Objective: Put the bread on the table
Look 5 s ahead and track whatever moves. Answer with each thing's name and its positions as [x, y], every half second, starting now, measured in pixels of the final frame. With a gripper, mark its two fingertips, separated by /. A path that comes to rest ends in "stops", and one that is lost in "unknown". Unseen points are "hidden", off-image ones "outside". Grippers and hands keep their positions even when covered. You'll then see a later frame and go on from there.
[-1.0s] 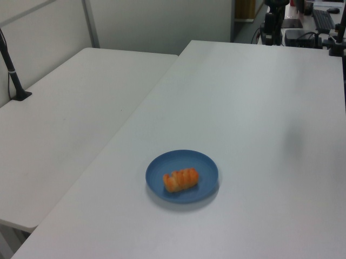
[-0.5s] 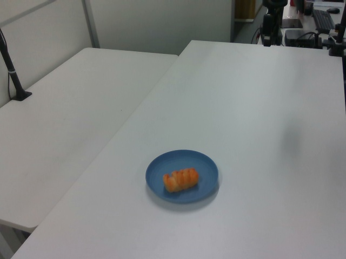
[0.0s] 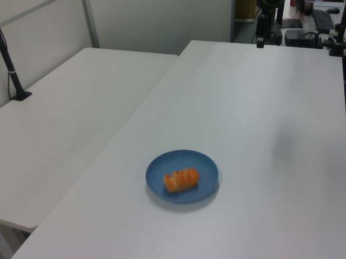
golden bread roll: [181, 180] [181, 180] [181, 180] [181, 180] [181, 180] [181, 180] [179, 179] [178, 179] [178, 169] [196, 135] [213, 116]
gripper: [267, 38]/[261, 48] [237, 62]/[234, 74] [215, 94]/[216, 109] [194, 128]/[196, 146] [183, 153]/[186, 172] [178, 168]/[181, 188] [176, 170]/[178, 186] [175, 178]/[175, 182] [175, 169]/[175, 172] [193, 136]/[192, 139] [211, 116]/[210, 118]

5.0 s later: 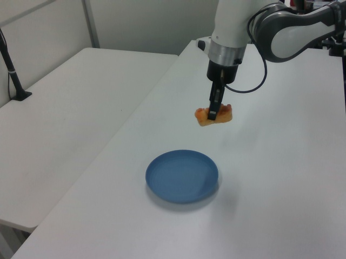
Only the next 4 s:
golden bread roll: [214, 115] [248, 140] [270, 176] [276, 204] [278, 206] stops
gripper: [212, 116]/[211, 118] [247, 140]/[246, 144] [272, 178]/[271, 182] [272, 203]/[272, 208] [276, 199]/[274, 218] [276, 193]/[273, 218] [256, 156]/[250, 178] [246, 83]/[242, 99] [273, 34]/[268, 45]

